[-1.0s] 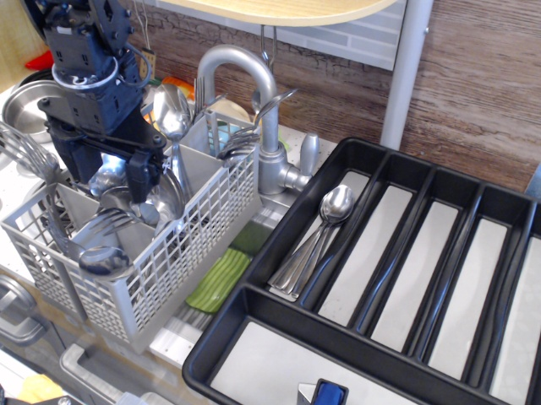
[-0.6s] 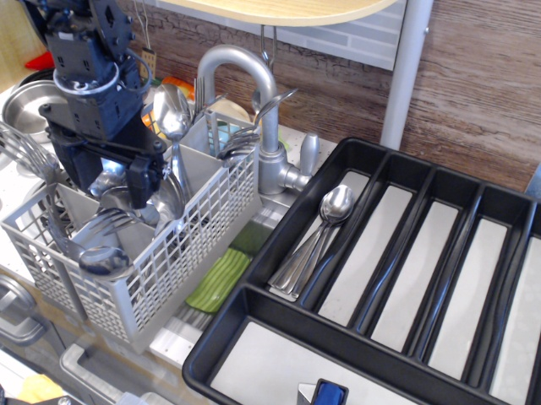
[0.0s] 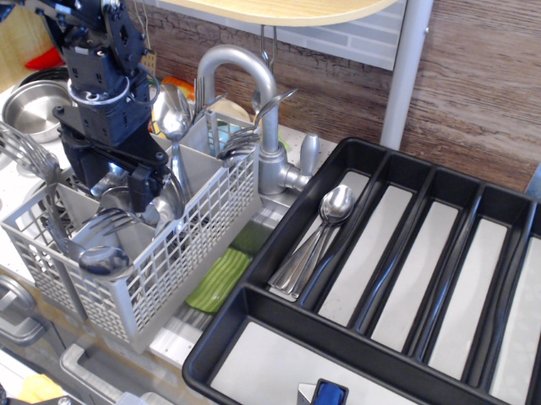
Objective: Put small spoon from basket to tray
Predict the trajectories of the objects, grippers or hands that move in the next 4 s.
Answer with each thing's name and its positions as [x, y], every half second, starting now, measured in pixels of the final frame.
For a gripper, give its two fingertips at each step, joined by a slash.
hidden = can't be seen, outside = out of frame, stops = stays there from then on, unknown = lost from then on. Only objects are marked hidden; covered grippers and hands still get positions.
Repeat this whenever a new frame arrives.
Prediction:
small metal spoon: [141, 228] [141, 228] [141, 230] [147, 209] [155, 175] [156, 177] [207, 112] [263, 156] [271, 209]
black robot gripper: [90, 188]/[140, 211] [98, 197]/[139, 218] [108, 208]/[122, 216] [111, 181]/[123, 188] [112, 133]/[124, 141] [109, 135]/[122, 141] [176, 30]/[190, 35] [228, 83]/[241, 89] [243, 149]/[255, 157]

